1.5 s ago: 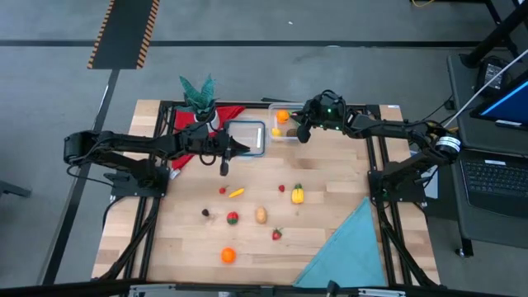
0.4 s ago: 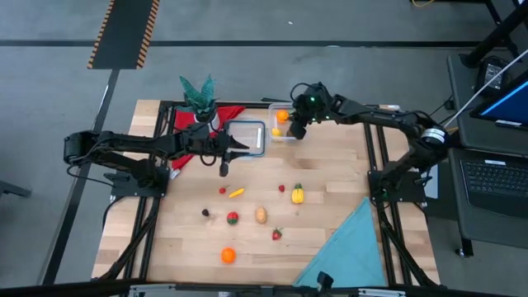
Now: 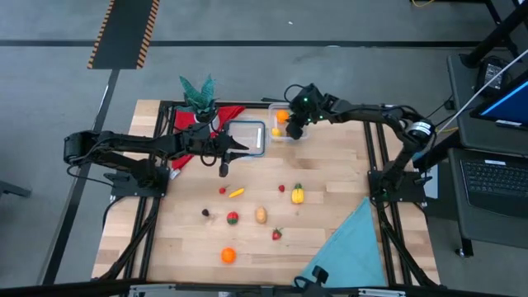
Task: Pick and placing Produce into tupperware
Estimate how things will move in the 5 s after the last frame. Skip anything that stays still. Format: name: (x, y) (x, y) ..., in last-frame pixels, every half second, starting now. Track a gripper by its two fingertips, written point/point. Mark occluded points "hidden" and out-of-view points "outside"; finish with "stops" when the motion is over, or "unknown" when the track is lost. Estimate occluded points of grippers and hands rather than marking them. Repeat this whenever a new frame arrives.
robot's left gripper: (249, 150)/(249, 154) (249, 150)/(249, 154) (249, 150)/(249, 154) (249, 150)/(249, 154) (249, 150)/(249, 154) (249, 152)/(249, 156) (250, 158)/(250, 163) (250, 162)/(249, 167) (249, 168)/(247, 173) stops
robot's right gripper: (287, 121)/(289, 119) (287, 124)/(288, 122) (285, 124)/(287, 120) (284, 121)/(287, 116) (294, 130)/(297, 124) (308, 162)/(310, 155) (312, 176)/(316, 170) (307, 187)/(313, 182) (302, 197)/(310, 194) stops

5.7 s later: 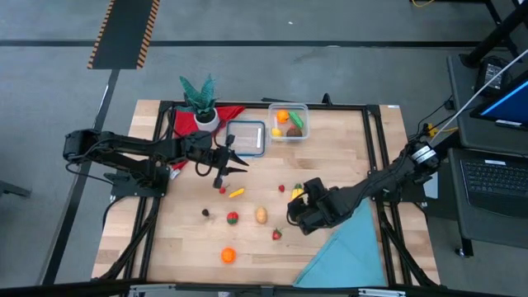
yellow toy pineapple: (298, 195) (298, 195) (298, 195) (298, 195) (297, 194) (296, 193) hidden hidden hidden hidden (311, 169)
robot's right gripper: (299, 201)/(312, 196) (294, 197)/(310, 192) (289, 198)/(305, 194) (289, 198)/(304, 194) (288, 196)/(303, 194) (288, 192)/(303, 190) (289, 193)/(303, 192) (292, 193)/(303, 191) (293, 187)/(303, 184) (302, 174)/(312, 169) (305, 174)/(310, 167)

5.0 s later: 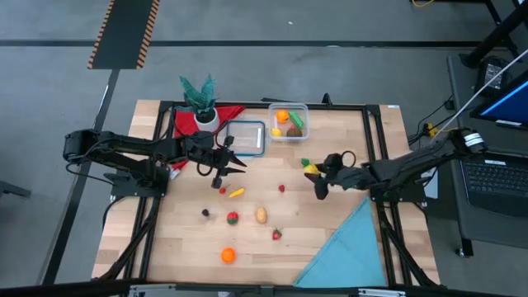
yellow toy pineapple: (311, 169) (315, 174) (317, 167) (317, 155) (315, 144) (308, 133) (297, 122) (291, 116) (290, 117) stops
robot's right gripper: (305, 174)/(310, 167) (311, 181)/(312, 171) (313, 181)/(313, 170) (315, 153)/(321, 145) (312, 148)/(318, 142) (300, 141)/(305, 134) (289, 130)/(293, 123) (287, 120)/(292, 113) (287, 124)/(291, 117) stops

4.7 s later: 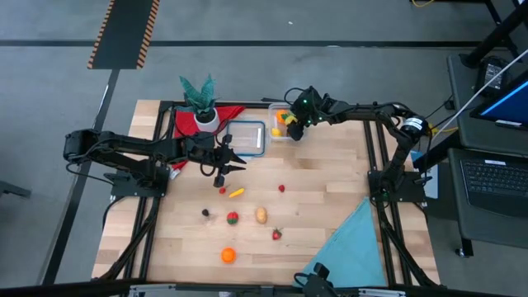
robot's left gripper: (246, 164)/(246, 169) (246, 164)/(246, 169) (246, 164)/(246, 168) (244, 166)/(244, 170) (226, 176)/(226, 180) (218, 195)/(218, 195) (218, 194)/(218, 197) (218, 190)/(218, 201) (213, 185)/(216, 195) (213, 182)/(218, 192) (216, 181)/(221, 190)
robot's right gripper: (288, 126)/(292, 119) (286, 126)/(292, 118) (283, 121)/(290, 114) (285, 134)/(288, 121) (283, 153)/(285, 140) (282, 157)/(284, 144) (281, 162)/(283, 149) stops

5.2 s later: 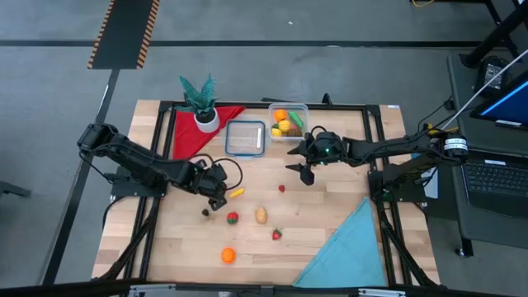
robot's left gripper: (217, 180)/(222, 189) (219, 184)/(225, 192) (219, 186)/(224, 194) (222, 188)/(227, 197) (222, 188)/(227, 197) (223, 188)/(227, 196) (225, 190)/(225, 192) (224, 190)/(225, 192) (225, 188)/(226, 191) (226, 184)/(227, 188) (227, 179)/(228, 185)
robot's right gripper: (286, 166)/(287, 154) (282, 162)/(284, 149) (282, 162)/(284, 149) (282, 163)/(284, 150) (282, 165)/(283, 151) (282, 165)/(283, 151) (282, 165)/(283, 151) (283, 166)/(284, 153) (284, 166)/(285, 154) (283, 171)/(284, 158) (274, 176)/(274, 162)

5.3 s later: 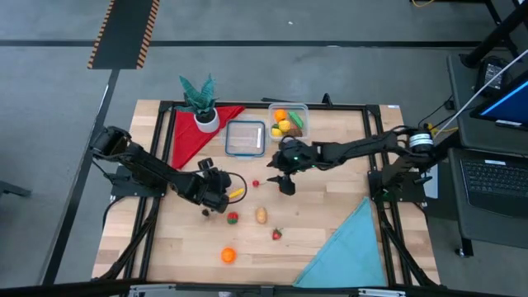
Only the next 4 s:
red toy cherry: (256, 183) (256, 180) (256, 184) (256, 181) (256, 183) (255, 181) (254, 179) (253, 173) (271, 152)
robot's left gripper: (224, 173)/(226, 179) (227, 186)/(229, 193) (228, 191)/(229, 198) (228, 191)/(229, 198) (229, 191)/(229, 199) (229, 191)/(229, 199) (229, 191)/(229, 199) (229, 191)/(229, 199) (237, 184)/(237, 192)
robot's right gripper: (268, 180)/(268, 167) (265, 185)/(264, 171) (263, 188)/(262, 175) (261, 189)/(260, 176) (260, 188)/(260, 178) (261, 186)/(260, 180) (260, 183)/(260, 182) (258, 175)/(258, 175) (275, 155)/(275, 155)

